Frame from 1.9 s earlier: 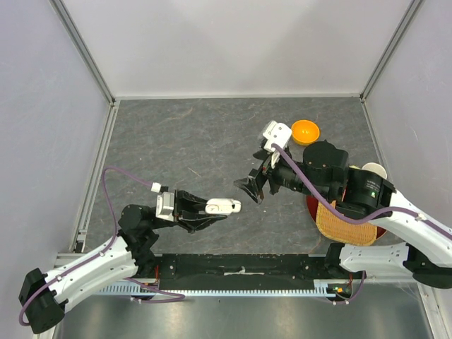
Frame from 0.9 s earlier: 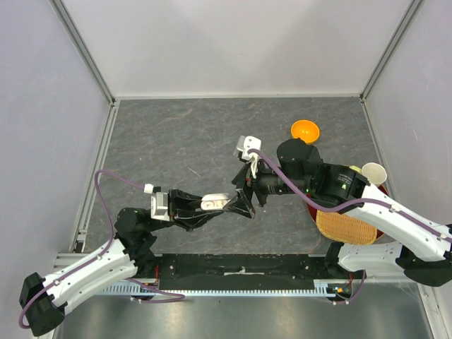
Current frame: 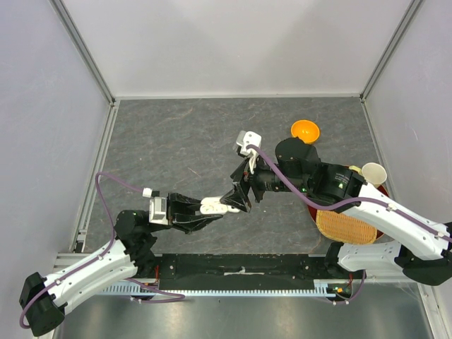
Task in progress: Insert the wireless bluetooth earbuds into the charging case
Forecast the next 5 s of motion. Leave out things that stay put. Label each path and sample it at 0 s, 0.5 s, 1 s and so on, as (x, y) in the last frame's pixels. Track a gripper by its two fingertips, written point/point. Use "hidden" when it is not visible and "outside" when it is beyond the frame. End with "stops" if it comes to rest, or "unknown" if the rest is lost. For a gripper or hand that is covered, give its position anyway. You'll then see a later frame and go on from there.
robot's right gripper: (221, 199)/(231, 177) (231, 186)/(243, 164) (262, 157)/(276, 151) (261, 164)/(281, 165) (272, 154)/(295, 153) (268, 154)/(288, 152) (262, 165)/(280, 164) (263, 173)/(280, 172) (265, 170)/(285, 168) (262, 178)/(281, 176) (263, 176)/(280, 173)

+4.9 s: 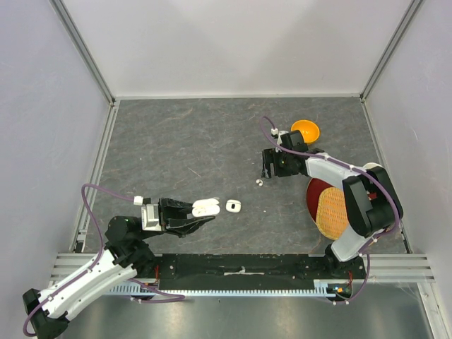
white oval charging case: (206, 207) (206, 207) (206, 206) (206, 206) (206, 206) (206, 206) (206, 206) (206, 205) (208, 204) (211, 204) (215, 205)
white earbud: (259, 182) (259, 182) (259, 182) (259, 183) (259, 183) (259, 184) (258, 184) (258, 184) (254, 175) (250, 172) (251, 189)
robot's right gripper: (263, 176)/(280, 174) (263, 177)/(279, 175) (262, 179)/(276, 176) (260, 179)/(272, 177) (258, 181)/(269, 178) (258, 182)/(263, 181) (257, 182)/(260, 181) (259, 182)/(259, 182) (257, 170)/(257, 170) (251, 167)/(251, 167) (255, 189)/(255, 189)

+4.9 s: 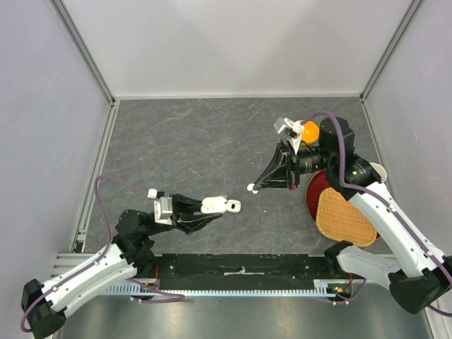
white earbud: (252, 188) (244, 196) (238, 199) (233, 205) (229, 208) (226, 209) (226, 209) stops
robot's right gripper: (254, 186)/(254, 186) (246, 193)/(246, 193) (241, 196)/(241, 196) (235, 203)/(235, 203) (232, 206)/(232, 206) (230, 208)/(230, 208) (229, 208)/(229, 207) (229, 209)/(229, 205) (235, 218)/(233, 189) (238, 187)/(252, 161) (228, 173)/(246, 160)

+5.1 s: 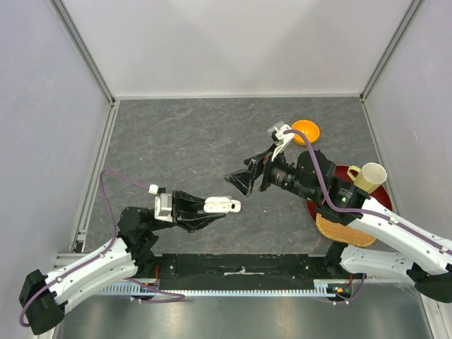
white oval charging case: (218, 205) (217, 206) (220, 196) (222, 191) (220, 204) (221, 213) (223, 214) (222, 217) stops
robot's left gripper: (225, 205)/(225, 213) (224, 205)/(225, 213) (226, 195)/(228, 201) (225, 197)/(229, 198) (218, 210)/(223, 211) (221, 217)/(225, 216) (225, 218)/(229, 217) (221, 221)/(228, 220) (208, 216)/(224, 213) (187, 191)/(205, 188) (172, 169)/(191, 164)
robot's right gripper: (226, 175)/(243, 162) (218, 194)/(231, 180) (231, 184)/(249, 175) (257, 177)/(279, 180) (261, 177)/(281, 181) (259, 178)/(280, 182) (258, 179)/(279, 183) (256, 181)/(278, 184) (254, 182)/(276, 185) (266, 173)/(288, 178) (280, 166)/(302, 171)

